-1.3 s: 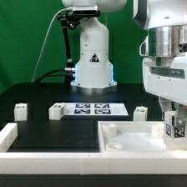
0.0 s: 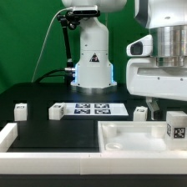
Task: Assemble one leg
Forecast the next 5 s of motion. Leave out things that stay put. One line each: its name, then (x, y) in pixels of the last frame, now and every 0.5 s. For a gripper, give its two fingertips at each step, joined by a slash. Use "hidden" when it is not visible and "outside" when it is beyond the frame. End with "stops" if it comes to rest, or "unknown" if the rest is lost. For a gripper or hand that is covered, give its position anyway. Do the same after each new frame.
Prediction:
white tagged table leg: (178, 131) (178, 131) (177, 131) (175, 131) (173, 131) (175, 131) (176, 131) stops
gripper: (161, 120)/outside (159, 122)/outside (163, 123)/outside (167, 123)/(184, 123) (167, 121)/(181, 124) (173, 120)/(180, 124) (173, 120)/(180, 125) (167, 118)/outside (160, 120)/outside (158, 122)/outside (164, 122)/outside

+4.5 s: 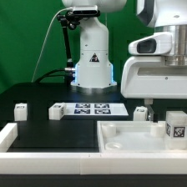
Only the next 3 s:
white tagged table leg: (177, 131) (176, 131) (171, 130) (160, 130) (155, 130) stops
white square tabletop: (141, 140) (141, 140) (137, 139) (129, 137) (125, 136) stops
gripper: (158, 122)/outside (164, 122)/outside (167, 122)/(183, 123) (151, 121)/(167, 124) (141, 120)/(169, 126) (139, 120)/(172, 127) (139, 121)/(171, 127)

